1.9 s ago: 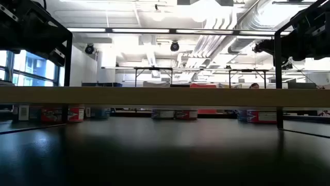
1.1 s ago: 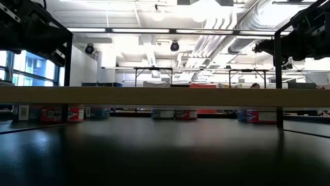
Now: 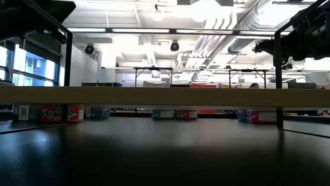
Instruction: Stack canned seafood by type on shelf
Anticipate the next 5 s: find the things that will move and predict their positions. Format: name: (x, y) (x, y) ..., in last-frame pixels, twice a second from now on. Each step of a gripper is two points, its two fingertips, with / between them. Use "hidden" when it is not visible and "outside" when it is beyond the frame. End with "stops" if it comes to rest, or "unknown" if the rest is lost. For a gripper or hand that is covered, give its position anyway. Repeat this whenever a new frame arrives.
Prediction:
wooden shelf with black metal frame: (168, 95) (168, 95) (168, 95) (168, 95) (168, 95) (172, 94) (176, 93) (179, 92) stops
left gripper: (75, 5)/(67, 41) (80, 10)/(70, 40) outside outside (40, 13)/(34, 5) (54, 10)/(49, 8) (68, 8)/(64, 11) (79, 6)/(77, 15) (82, 9)/(80, 18) (85, 12)/(82, 20) (86, 12)/(83, 20)
right gripper: (257, 45)/(256, 49) (257, 45)/(256, 49) (257, 45)/(256, 49) (257, 45)/(256, 49) (257, 45)/(256, 49) (257, 45)/(256, 49) (257, 45)/(256, 49) (261, 42)/(261, 48) (282, 24)/(290, 45) (299, 10)/(312, 42) outside

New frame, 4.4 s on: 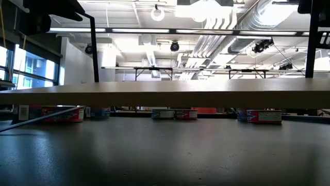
wooden shelf with black metal frame: (179, 92) (181, 91) (183, 90) (185, 89) (181, 89) (176, 80) (171, 73) (166, 83) (166, 91) (169, 96) (170, 100)
left gripper: (85, 12)/(82, 20) (86, 12)/(83, 20) (87, 12)/(84, 20) (88, 12)/(86, 20) (90, 12)/(87, 20) outside outside (104, 29)/(100, 29) (108, 33)/(104, 38) (113, 40)/(107, 49) (114, 46)/(107, 52)
right gripper: (299, 10)/(312, 42) outside outside outside (303, 24)/(312, 32) outside outside (234, 34)/(237, 34) (233, 37)/(236, 42) (232, 43)/(236, 53) (234, 52)/(239, 59)

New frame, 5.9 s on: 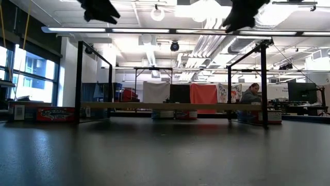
green tuna can: (163, 114) (163, 114) (163, 114) (163, 114) (163, 114) (163, 114) (160, 114) (155, 114) (152, 113) (152, 110) (153, 110)
left gripper: (120, 17)/(117, 23) (118, 14)/(114, 20) (113, 17)/(109, 23) (127, 18)/(122, 22) (154, 43)/(148, 45) (171, 84)/(166, 83) (170, 104)/(166, 102) (162, 108)/(159, 107) (157, 110)/(154, 110) (157, 105)/(154, 105) (157, 95)/(155, 94)
right gripper: (222, 25)/(226, 32) (206, 29)/(208, 37) (200, 29)/(202, 38) (201, 28)/(203, 37) (216, 32)/(218, 41) (224, 45)/(229, 51) (220, 54)/(229, 59) (217, 58)/(226, 62) (214, 60)/(224, 64) stops

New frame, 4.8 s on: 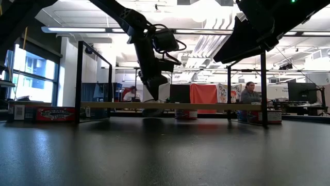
green tuna can: (153, 108) (153, 113) (153, 114) (154, 114) (154, 114) (152, 113) (150, 109) (149, 103) (143, 95) stops
left gripper: (157, 101)/(155, 100) (157, 85)/(155, 85) (164, 80)/(162, 80) (162, 97)/(160, 98) (159, 111)/(156, 111) (155, 111)/(153, 112) (154, 107)/(152, 108) (153, 99)/(151, 100) (146, 88)/(144, 89) (145, 82)/(143, 82) (140, 88)/(138, 89)

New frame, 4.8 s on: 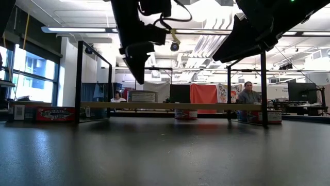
green tuna can: (142, 97) (143, 97) (148, 97) (154, 98) (141, 98) (130, 98) (128, 98) stops
left gripper: (143, 84)/(141, 84) (136, 95)/(134, 95) (143, 95)/(141, 95) (150, 95)/(148, 95) (142, 95)/(141, 95) (134, 95)/(133, 95) (130, 95)/(129, 95) (130, 95)/(128, 96) (136, 93)/(133, 94) (167, 83)/(164, 84) (197, 72)/(195, 74)
right gripper: (212, 59)/(222, 63) (212, 58)/(222, 62) (212, 58)/(222, 62) (212, 58)/(222, 62) (212, 58)/(222, 62) (212, 58)/(222, 62) (212, 58)/(222, 62) (212, 58)/(222, 62) (212, 60)/(221, 64) (211, 68)/(220, 71) (210, 76)/(219, 79)

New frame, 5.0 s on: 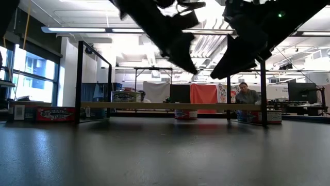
red tuna can: (186, 114) (185, 114) (184, 113) (184, 113) (183, 114) (183, 114) (181, 114) (179, 112) (179, 108) (177, 98) (170, 95)
left gripper: (197, 72)/(195, 74) (192, 85)/(189, 87) (186, 98)/(184, 99) (181, 111)/(178, 111) (181, 111)/(178, 112) (179, 112)/(175, 113) (177, 112)/(172, 113) (176, 110)/(172, 111) (178, 105)/(175, 106) (176, 94)/(175, 95) (170, 90)/(167, 91)
right gripper: (210, 76)/(219, 79) (213, 76)/(221, 79) (216, 76)/(222, 80) stops

